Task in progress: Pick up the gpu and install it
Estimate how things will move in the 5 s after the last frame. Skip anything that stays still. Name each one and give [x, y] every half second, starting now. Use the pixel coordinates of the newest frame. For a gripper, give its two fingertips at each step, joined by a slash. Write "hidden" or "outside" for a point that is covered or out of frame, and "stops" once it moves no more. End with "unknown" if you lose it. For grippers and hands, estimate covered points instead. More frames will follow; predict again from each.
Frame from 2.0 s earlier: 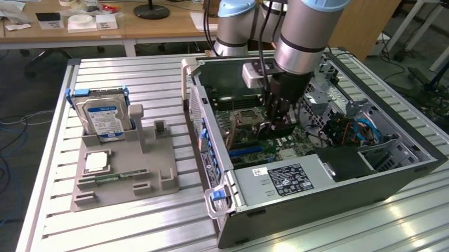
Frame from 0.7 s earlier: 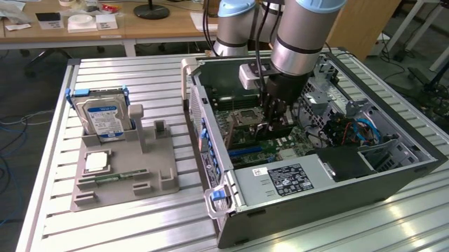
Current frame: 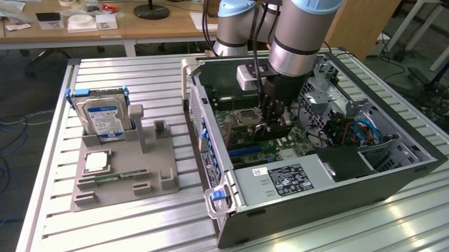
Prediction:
gripper: [264, 129]/[266, 134] [262, 129]/[264, 135] [261, 129]/[263, 135] [260, 130]/[262, 135] [260, 130]/[262, 136] [259, 132]/[261, 137] [258, 133]/[261, 138] [258, 133]/[260, 139] stops

